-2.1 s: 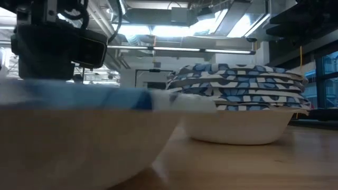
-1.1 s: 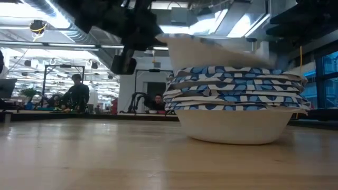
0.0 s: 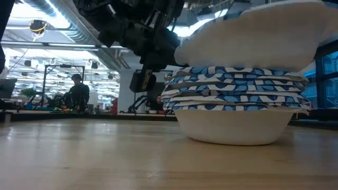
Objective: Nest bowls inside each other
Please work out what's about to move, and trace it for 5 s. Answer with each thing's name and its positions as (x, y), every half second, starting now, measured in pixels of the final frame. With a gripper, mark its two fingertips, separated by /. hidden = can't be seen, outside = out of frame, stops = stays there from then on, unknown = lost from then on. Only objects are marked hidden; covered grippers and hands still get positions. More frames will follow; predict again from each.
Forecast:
paper bowl with blue patterned rim: (256, 44) (251, 53) (247, 63) (248, 72) stops
stack of blue patterned paper bowls: (236, 104) (236, 104) (240, 103) (245, 102) stops
robot's left gripper: (190, 65)/(190, 65) (186, 72)/(186, 72) (181, 75)/(181, 74) (180, 72)/(182, 69) (180, 75)/(183, 68) (182, 77)/(189, 57) (179, 79)/(184, 66) (157, 27)/(161, 18) (121, 45)/(125, 40) (89, 67)/(93, 63) (86, 75)/(90, 71)
robot's right gripper: (270, 24)/(266, 33) (270, 24)/(266, 33) (270, 28)/(267, 37) (270, 28)/(266, 37) (270, 28)/(266, 37) (270, 28)/(267, 37) (270, 28)/(267, 37) (266, 32)/(265, 40) (266, 39)/(266, 46) (274, 62)/(275, 70) (279, 71)/(281, 79)

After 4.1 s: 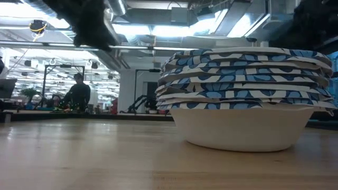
robot's left gripper: (112, 50)/(116, 45) (89, 68)/(93, 64) (86, 78)/(91, 74) (86, 85)/(91, 80) (86, 85)/(91, 81) (87, 84)/(92, 81) (87, 84)/(93, 82) (92, 91)/(95, 88) (94, 83)/(97, 79) stops
robot's right gripper: (267, 47)/(269, 54) (275, 64)/(276, 72) (279, 72)/(281, 79) (275, 90)/(278, 97) (273, 92)/(275, 99) (274, 96)/(277, 102) (274, 96)/(277, 102) (271, 92)/(274, 98) (259, 81)/(263, 87) (254, 79)/(257, 85) (250, 75)/(253, 81)

